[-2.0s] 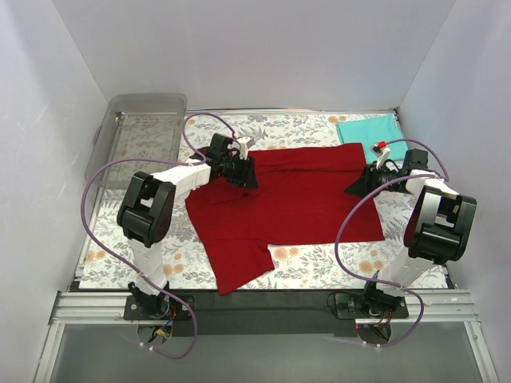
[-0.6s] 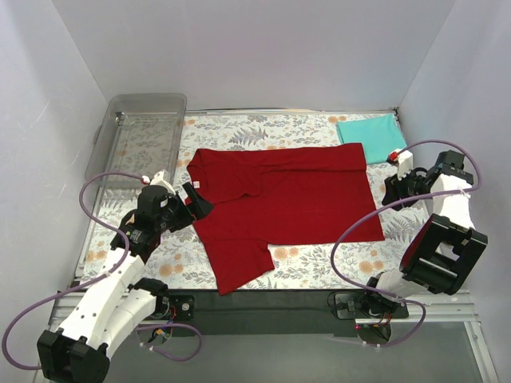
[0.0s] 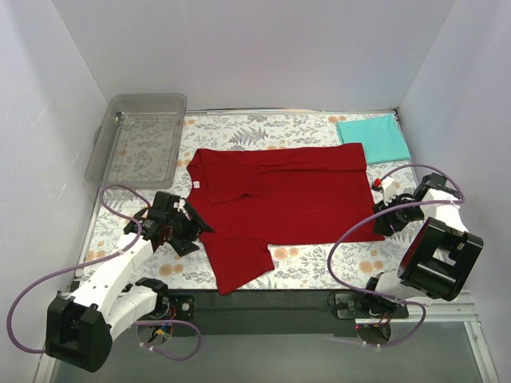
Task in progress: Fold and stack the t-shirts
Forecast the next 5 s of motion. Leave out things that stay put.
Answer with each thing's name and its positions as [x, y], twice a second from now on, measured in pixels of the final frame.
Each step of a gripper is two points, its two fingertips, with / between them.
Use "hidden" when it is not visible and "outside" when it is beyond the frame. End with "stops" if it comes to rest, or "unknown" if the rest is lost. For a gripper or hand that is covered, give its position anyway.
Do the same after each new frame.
robot's left gripper: [198, 247]/[213, 231] [208, 259]/[225, 246] [179, 205]/[201, 199] [148, 199]/[171, 194] [150, 201]/[174, 198] [200, 205]/[218, 230] [224, 234]/[226, 259] [225, 235]/[228, 254] [228, 238]/[229, 241] [225, 234]/[226, 238] [224, 234]/[225, 237]
robot's right gripper: [373, 231]/[381, 223] [350, 234]/[354, 224] [266, 272]/[259, 259] [243, 290]/[236, 278] [237, 282]/[236, 281] [244, 258]/[244, 257] [240, 242]/[240, 241] [238, 239]/[238, 238] [248, 235]/[245, 225] [357, 237]/[360, 224] [374, 243]/[376, 231]

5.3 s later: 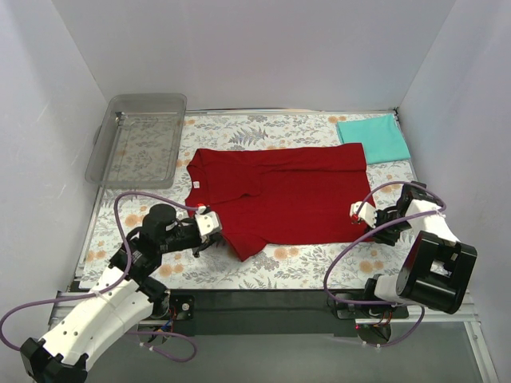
red t-shirt: [281, 197] [281, 197] [280, 195] [278, 192] [279, 189] [279, 184] [279, 181] stops
robot's left gripper: [225, 235]/[226, 238] [225, 234]/[226, 238] [222, 228]/[223, 232] [225, 221]/[226, 224] [223, 207]/[225, 209] [214, 175]/[217, 177] [208, 165]/[211, 166] [214, 157]/[216, 158] [216, 155]/[218, 157] [217, 153]/[219, 155] [218, 149]/[220, 151]
robot's right gripper: [376, 242]/[377, 231] [375, 240]/[376, 233] [377, 229]/[377, 227] [376, 207]/[376, 205] [372, 199]/[373, 198] [370, 200]/[371, 199] [365, 189]/[365, 188] [365, 184]/[366, 183] [365, 185]/[366, 184] [367, 186]/[367, 185] [369, 191]/[370, 190]

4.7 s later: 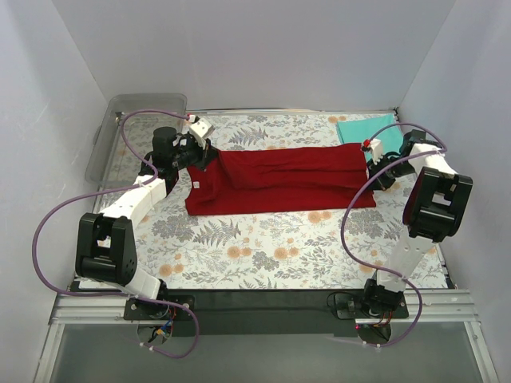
robot's right gripper: [366, 189]/[367, 188] [369, 196]/[370, 195] [371, 200]/[372, 199] [368, 187]/[369, 186] [368, 184]/[369, 183] [373, 188]/[374, 187] [372, 195]/[373, 194] [369, 190]/[370, 190] [368, 185]/[369, 185] [368, 180]/[369, 179] [368, 173]/[371, 172]

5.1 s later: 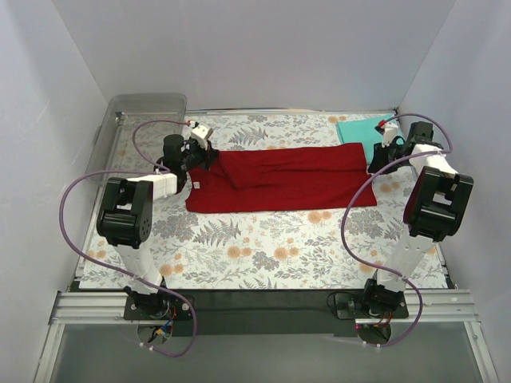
robot's left gripper: [218, 152]/[220, 153] [217, 147]/[219, 148] [208, 142]/[226, 146] [171, 124]/[200, 126] [173, 190]/[198, 189] [174, 192]/[199, 190] [174, 192]/[199, 190] [175, 193]/[200, 191] [178, 194]/[202, 192] [193, 212]/[208, 203] [189, 217]/[203, 203]
robot's right gripper: [368, 170]/[371, 169] [355, 171]/[359, 169] [309, 179]/[311, 175] [243, 186]/[245, 178] [238, 184]/[240, 177] [238, 180]/[239, 178] [248, 162]/[249, 161] [253, 151]/[255, 149] [259, 156]/[264, 150] [266, 177]/[269, 167] [344, 195]/[351, 187]

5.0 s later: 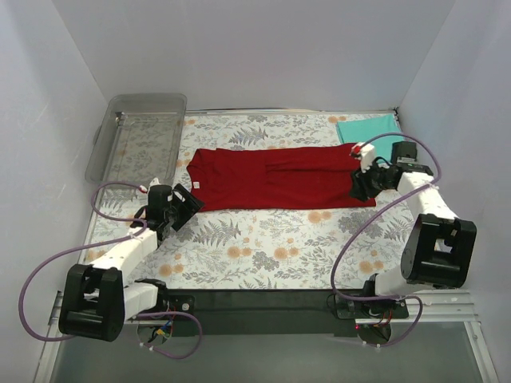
red t-shirt: [280, 178] [280, 178] [280, 178] [280, 178] [280, 180] [279, 181] [279, 181] [284, 187] [292, 197] stops
robot's left gripper: [189, 216]/[202, 203] [190, 213]/[203, 200] [192, 206]/[204, 194] [193, 206]/[197, 203] [189, 206]/[192, 203] [190, 206]/[193, 204] [191, 206]/[194, 204] [191, 206]/[194, 203] [199, 206]/[203, 204] [179, 195]/[196, 184] [175, 197]/[192, 188]
robot's right gripper: [349, 195]/[357, 188] [369, 202]/[380, 201] [370, 198]/[377, 198] [372, 199]/[373, 199] [383, 205]/[384, 205] [379, 208]/[387, 207] [368, 204]/[374, 204] [373, 214]/[374, 214] [386, 239]/[388, 238] [366, 198]/[379, 187] [265, 157]/[271, 147]

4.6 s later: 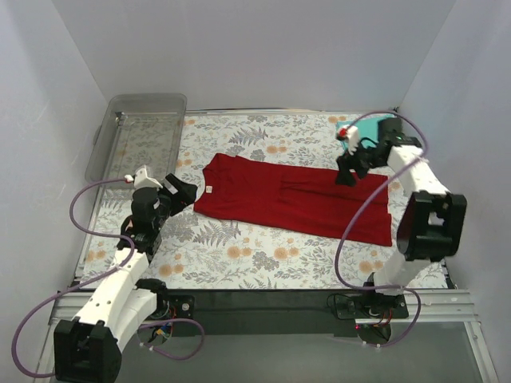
red t-shirt: [294, 199] [294, 199] [294, 199] [294, 199] [300, 190] [307, 182] [310, 182] stops
robot's left gripper: [177, 196]/[195, 185] [175, 198]/[193, 189] [176, 200]/[194, 191] [176, 200]/[194, 191] [176, 200]/[194, 191] [183, 201]/[200, 193] [229, 217]/[241, 208] [294, 233]/[309, 224] [316, 223]/[323, 219] [305, 227]/[307, 225] [304, 224]/[307, 222]
robot's right gripper: [335, 182]/[343, 170] [256, 162]/[264, 153] [254, 165]/[263, 157] [250, 171]/[255, 166] [258, 161]/[259, 160] [286, 139]/[295, 139] [299, 139]/[317, 124] [359, 191]/[381, 181] [367, 189]/[391, 181] [366, 192]/[390, 185] [365, 193]/[387, 187]

